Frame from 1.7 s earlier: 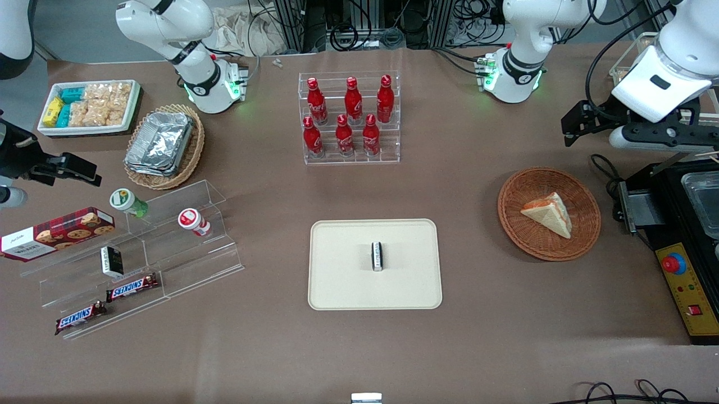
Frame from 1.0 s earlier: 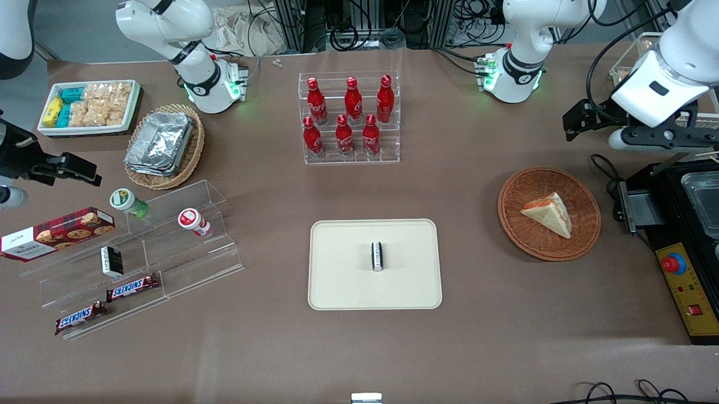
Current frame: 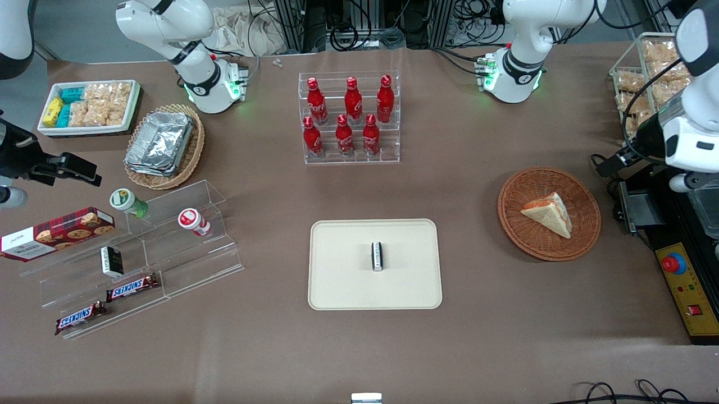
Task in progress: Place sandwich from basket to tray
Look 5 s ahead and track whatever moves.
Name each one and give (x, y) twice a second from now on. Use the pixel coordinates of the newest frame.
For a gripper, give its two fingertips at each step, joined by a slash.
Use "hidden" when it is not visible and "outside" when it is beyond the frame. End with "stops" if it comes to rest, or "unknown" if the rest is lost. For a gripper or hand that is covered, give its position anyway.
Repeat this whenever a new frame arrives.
triangular sandwich: (549, 213) (549, 213) (549, 213) (549, 213) (549, 213) (549, 213) (549, 213) (551, 213) (550, 210) (541, 204) (530, 200)
gripper: (601, 174)/(635, 154) (581, 189)/(605, 164) (569, 196)/(589, 171) (560, 205)/(578, 181) (555, 211)/(572, 188) (549, 210)/(566, 187) (546, 215)/(561, 193) (547, 212)/(553, 202) (552, 204)/(556, 200) (561, 188)/(567, 184) (525, 186)/(533, 184)

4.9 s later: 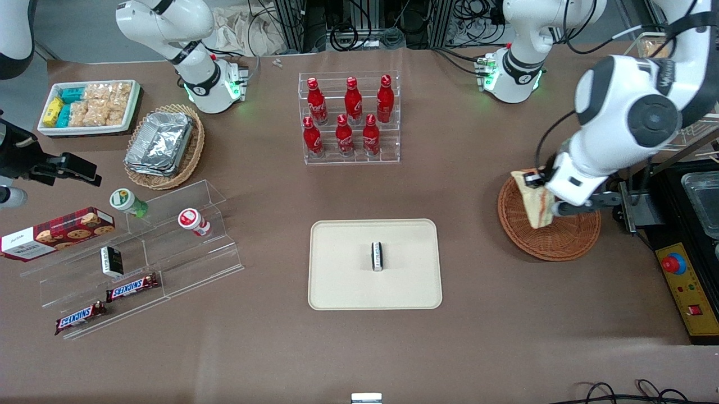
triangular sandwich: (534, 199) (499, 214) (464, 230) (430, 246) (427, 253) (425, 258) stops
gripper: (532, 186)/(540, 184) (479, 189)/(486, 189) (444, 206)/(451, 207) (425, 232)/(432, 233) (421, 243)/(428, 244) (417, 250)/(425, 250) (405, 252)/(434, 251) (403, 255)/(434, 253) (411, 234)/(445, 233) (475, 211)/(516, 213) (553, 187)/(598, 187)

